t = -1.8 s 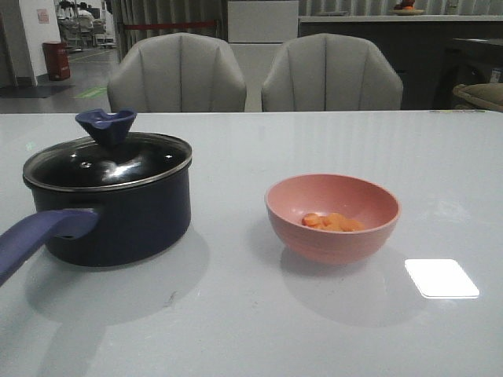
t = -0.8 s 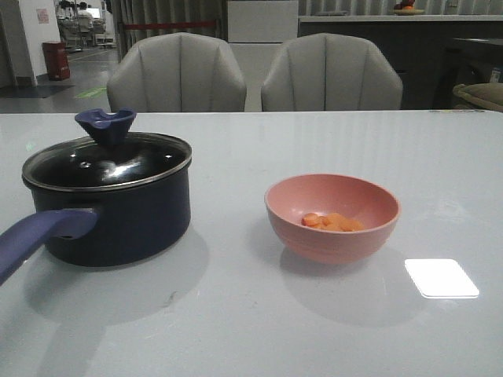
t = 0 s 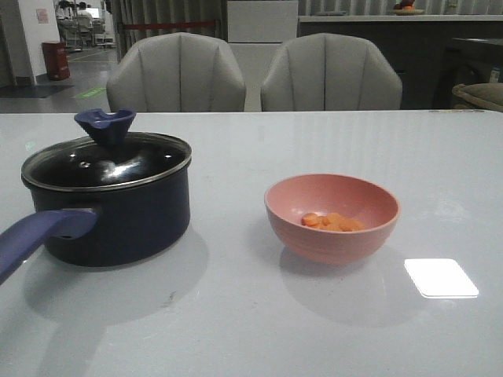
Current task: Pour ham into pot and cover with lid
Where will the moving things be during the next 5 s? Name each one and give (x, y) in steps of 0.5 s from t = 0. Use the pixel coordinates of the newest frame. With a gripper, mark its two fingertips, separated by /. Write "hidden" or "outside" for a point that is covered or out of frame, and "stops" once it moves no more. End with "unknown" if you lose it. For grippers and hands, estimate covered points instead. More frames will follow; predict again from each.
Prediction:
glass lid with blue knob: (108, 156) (108, 156) (108, 156) (108, 156) (108, 156) (107, 156) (76, 123) hidden hidden hidden hidden
robot's left gripper: outside outside outside (85, 80)/(145, 72) (107, 118)/(158, 113) (115, 120)/(153, 117) (103, 86)/(141, 84) outside outside outside outside

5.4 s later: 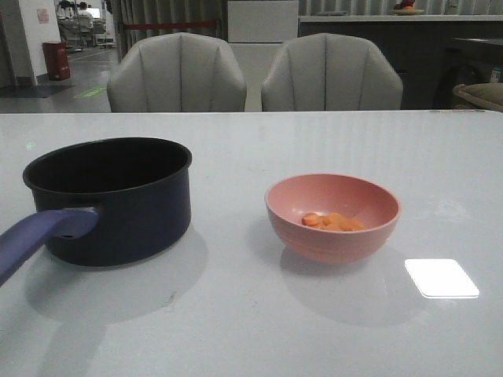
pink bowl: (332, 218) (332, 218) (332, 218) (332, 218) (332, 218) (332, 218) (327, 199) (279, 128) (163, 64) (101, 69) (92, 95)
orange ham slices: (333, 224) (333, 224) (333, 224) (333, 224) (333, 224) (333, 224) (328, 206) (279, 137) (166, 88) (117, 120) hidden
robot's right gripper: outside outside outside outside outside (402, 159)/(442, 165) (371, 205)/(393, 208) (334, 116)/(347, 120) (185, 46)/(199, 47) (128, 16)/(142, 6) (116, 52)/(123, 36)

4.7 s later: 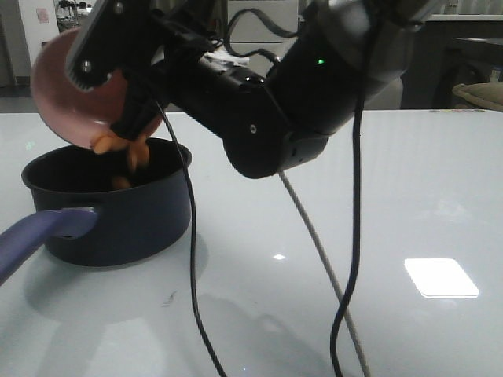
pink bowl: (96, 88) (88, 102) (86, 60) (123, 27) (263, 90) (307, 181) (313, 206) (317, 211) stops
robot's right gripper: (116, 40)/(124, 24) (112, 51)/(119, 35) (123, 38)/(136, 27) (148, 5)/(164, 5) (309, 59)/(323, 59) (341, 171)/(354, 171) (337, 186)/(364, 185) (379, 56)/(412, 55) outside outside outside

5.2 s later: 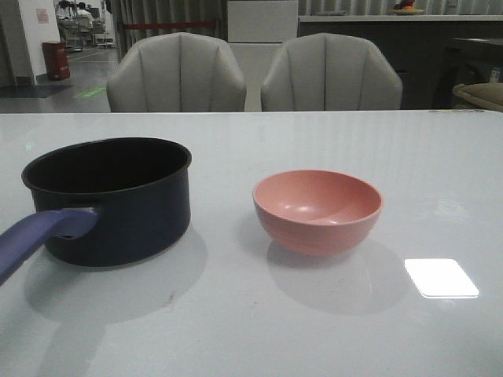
glass lid with blue knob: hidden hidden hidden hidden hidden hidden (33, 97) (53, 115) (72, 134) (89, 152) (92, 158)
dark blue pot: (102, 204) (102, 204) (102, 204) (102, 204) (102, 204) (102, 204) (102, 204) (99, 206) (96, 208) (92, 209) (90, 210)
robot's left gripper: outside outside outside outside outside outside (26, 57)/(65, 58) (95, 96)/(130, 94) (99, 111)/(133, 109) (89, 111)/(124, 110) (89, 115)/(135, 114)

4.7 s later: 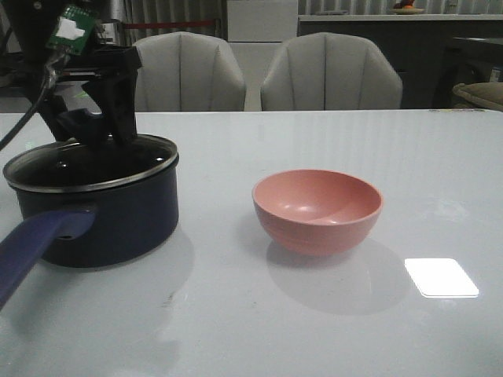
robot's left gripper: (89, 120)/(129, 120) (84, 66)/(131, 64) outside outside outside outside outside outside stops

